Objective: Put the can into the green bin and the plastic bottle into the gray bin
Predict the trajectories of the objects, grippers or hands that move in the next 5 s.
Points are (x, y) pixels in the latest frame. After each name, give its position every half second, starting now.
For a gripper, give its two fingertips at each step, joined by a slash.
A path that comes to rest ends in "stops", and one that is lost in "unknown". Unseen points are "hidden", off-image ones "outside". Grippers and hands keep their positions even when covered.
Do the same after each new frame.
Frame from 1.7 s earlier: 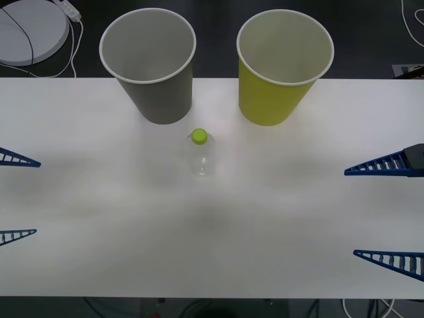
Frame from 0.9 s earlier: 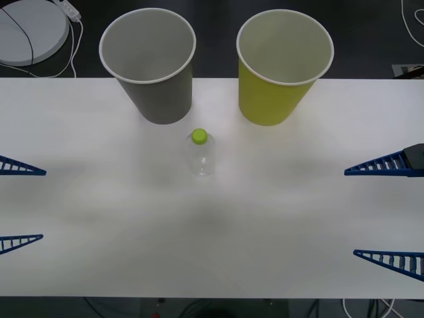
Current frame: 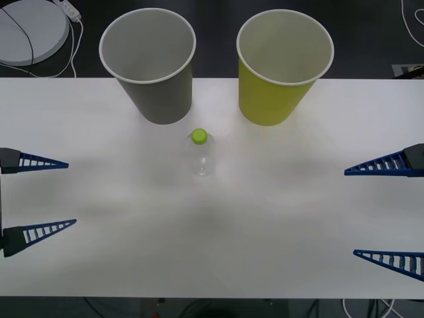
robot's left gripper: (74, 220)/(68, 169) (100, 209)/(88, 162) (125, 201)/(109, 158) (143, 203)/(127, 160) (149, 197)/(130, 157) (169, 189)/(148, 151) (183, 183)/(161, 145) (191, 176)/(169, 140) (202, 171)/(179, 135) (212, 168)/(188, 133) (215, 165)/(193, 130)

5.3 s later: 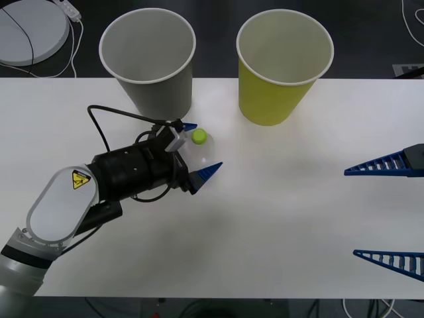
clear plastic bottle with green cap: (201, 153) (201, 153) (202, 158) (200, 156) (198, 155) (193, 153) (179, 149) (160, 145) (131, 137) (100, 130) (72, 114)
robot's left gripper: (220, 164)/(197, 129) (226, 162)/(202, 128) (221, 154)/(207, 135) (216, 147)/(213, 142) (215, 148)/(212, 143) (208, 149)/(205, 145) (201, 143)/(197, 138) (176, 136)/(172, 131) (150, 129)/(146, 124) (121, 120)/(116, 115) (89, 105)/(84, 101)

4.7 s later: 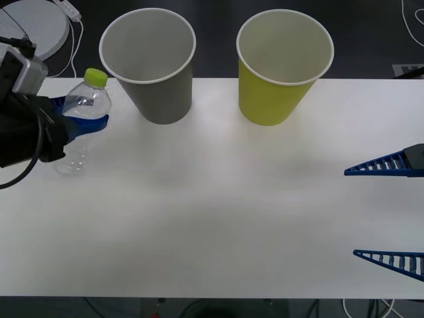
clear plastic bottle with green cap: (82, 123) (64, 105) (46, 87) (43, 64) (49, 37) (58, 17) (75, 8) (100, 7) (115, 21) (128, 40) (141, 58)
robot's left gripper: (104, 112)/(99, 107) (80, 104)/(75, 99) (68, 81)/(62, 76) (66, 53)/(61, 48) (71, 14)/(67, 8) (93, 2)/outside outside outside outside (163, 3)/outside (172, 15)/outside

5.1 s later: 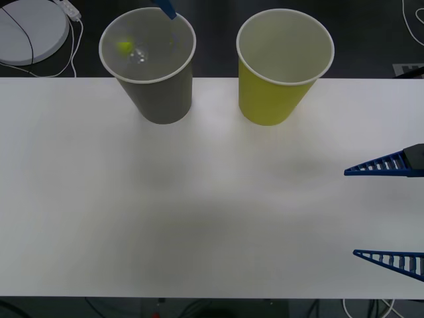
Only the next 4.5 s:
clear plastic bottle with green cap: (143, 61) (149, 59) stops
robot's left gripper: (172, 15)/outside (171, 19)/outside (150, 40)/(130, 0) (129, 71)/(111, 30) (119, 104)/(104, 61) (115, 147)/(107, 100) (98, 187)/(99, 134) (82, 212)/(86, 154) (77, 214)/(82, 154) (78, 211)/(82, 152)

